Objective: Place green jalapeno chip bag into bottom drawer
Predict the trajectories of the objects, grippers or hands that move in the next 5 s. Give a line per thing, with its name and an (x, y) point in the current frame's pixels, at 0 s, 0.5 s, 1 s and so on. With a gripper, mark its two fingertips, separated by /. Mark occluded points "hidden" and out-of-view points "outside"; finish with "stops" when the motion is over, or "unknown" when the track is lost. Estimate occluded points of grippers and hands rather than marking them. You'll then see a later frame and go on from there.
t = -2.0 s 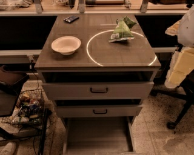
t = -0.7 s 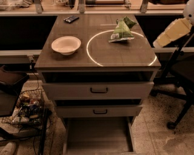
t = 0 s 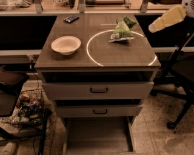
green jalapeno chip bag: (123, 30) (123, 30) (123, 30) (123, 31) (124, 31) (123, 33) (123, 33) (122, 33) (122, 33) (123, 32) (126, 27)
robot gripper: (151, 29)/(180, 20) (135, 19)/(161, 14) (119, 15)/(144, 11) (112, 21)/(137, 17) (109, 27)/(134, 25) (111, 30)/(126, 26) (113, 32)/(119, 26) (112, 32)/(117, 26) (112, 33)/(116, 26) (113, 31)/(117, 24) (116, 25)/(120, 18)

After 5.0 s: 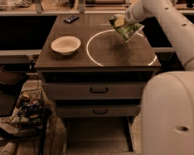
green jalapeno chip bag: (126, 27) (132, 36) (139, 44) (144, 58) (146, 73) (146, 79) (144, 81) (139, 108) (135, 125) (126, 134) (108, 133)
robot gripper: (116, 25)/(120, 18) (122, 33)/(128, 26) (129, 42)/(136, 33) (134, 56)/(143, 45) (137, 73)/(144, 59) (137, 82)/(144, 65) (135, 85)/(142, 68) (132, 112)/(135, 96) (128, 130)/(130, 114) (119, 139)/(121, 124) (102, 137)/(104, 125)

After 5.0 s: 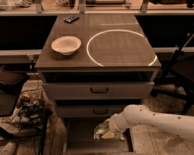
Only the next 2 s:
green jalapeno chip bag: (108, 133) (102, 134) (98, 134) (94, 134) (90, 135)
robot gripper: (102, 137)/(104, 125) (96, 138)/(98, 126) (92, 138)/(94, 127) (89, 138)/(90, 129) (85, 139)/(87, 130)

